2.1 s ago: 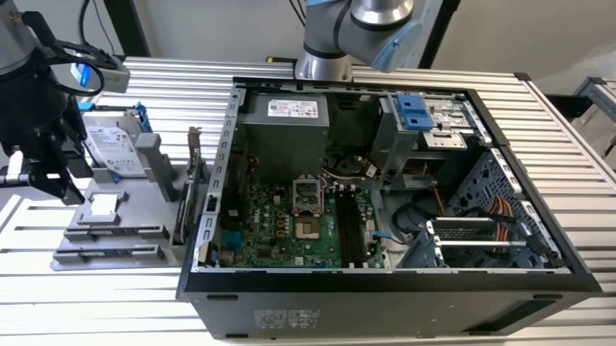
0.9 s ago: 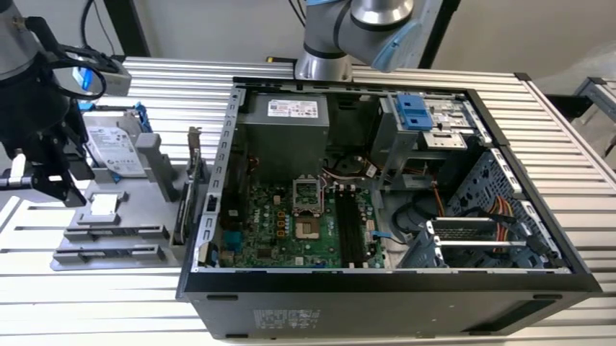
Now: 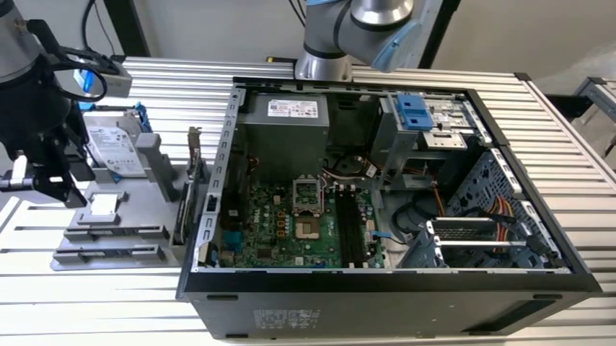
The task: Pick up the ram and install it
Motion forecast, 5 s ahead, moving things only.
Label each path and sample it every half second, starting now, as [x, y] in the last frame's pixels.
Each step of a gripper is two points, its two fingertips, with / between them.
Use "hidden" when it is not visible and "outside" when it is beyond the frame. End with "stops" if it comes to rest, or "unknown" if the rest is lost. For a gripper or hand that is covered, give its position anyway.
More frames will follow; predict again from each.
black robot gripper: [79, 205]/[89, 179] [79, 206]/[89, 180] [79, 208]/[89, 181] [79, 209]/[89, 182] [78, 211]/[88, 184] [77, 214]/[86, 187] [76, 217]/[85, 190] [74, 220]/[84, 193] [73, 223]/[83, 196] stops

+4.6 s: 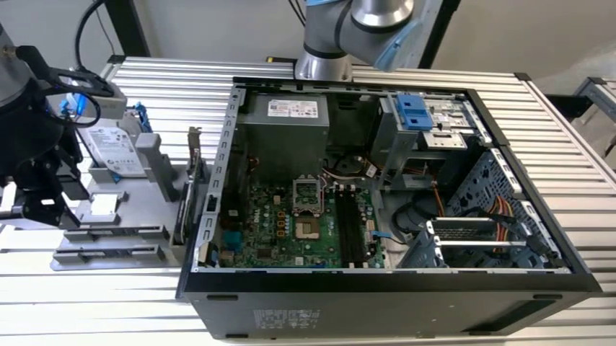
black robot gripper: [72, 226]/[82, 198] [72, 227]/[82, 199] [73, 228]/[83, 199] [74, 228]/[83, 200] [75, 229]/[84, 200] [76, 230]/[86, 202] [77, 230]/[86, 203] [77, 231]/[86, 204] [78, 233]/[87, 205] stops

